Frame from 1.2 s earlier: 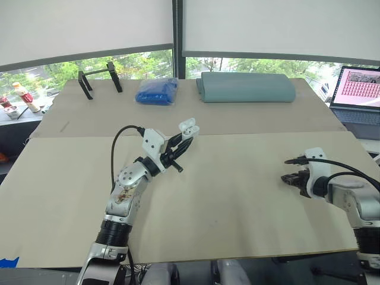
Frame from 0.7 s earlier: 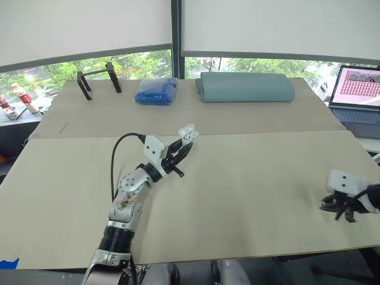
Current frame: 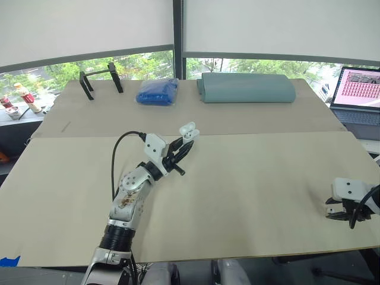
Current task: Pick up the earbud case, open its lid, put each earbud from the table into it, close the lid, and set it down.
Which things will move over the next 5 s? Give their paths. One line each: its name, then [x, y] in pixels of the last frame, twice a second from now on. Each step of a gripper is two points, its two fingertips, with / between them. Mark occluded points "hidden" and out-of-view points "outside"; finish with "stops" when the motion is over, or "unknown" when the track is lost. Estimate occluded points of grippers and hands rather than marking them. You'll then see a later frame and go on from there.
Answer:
white earbud case: [189, 132] [191, 133] [197, 132] [202, 131] [206, 126] [208, 127] [208, 128] [211, 148] [211, 163] [206, 168] [201, 169]
white earbud: [330, 210] [330, 210] [267, 155] [215, 113] [210, 123] [211, 127] [212, 127] hidden hidden hidden hidden
white earbud: [188, 136] [189, 136] [195, 135] [200, 132] [203, 127] [205, 129] [205, 129] hidden hidden hidden hidden
left gripper: [188, 136]/[194, 141] [190, 137]/[196, 141] [195, 136]/[201, 141] [200, 133]/[206, 139] [203, 129]/[210, 134] [205, 131]/[211, 136] [204, 131]/[210, 138] [208, 147]/[213, 154] [209, 161]/[213, 167] [206, 168]/[210, 170] [205, 169]/[208, 170]
right gripper: [325, 217]/[325, 203] [326, 216]/[325, 203] [264, 154]/[266, 146] [213, 106]/[217, 103] [210, 116]/[215, 113] [215, 120]/[220, 117] [239, 122]/[242, 121] [219, 143]/[222, 141] [216, 160]/[223, 153] [229, 175]/[242, 157] [228, 186]/[242, 164]

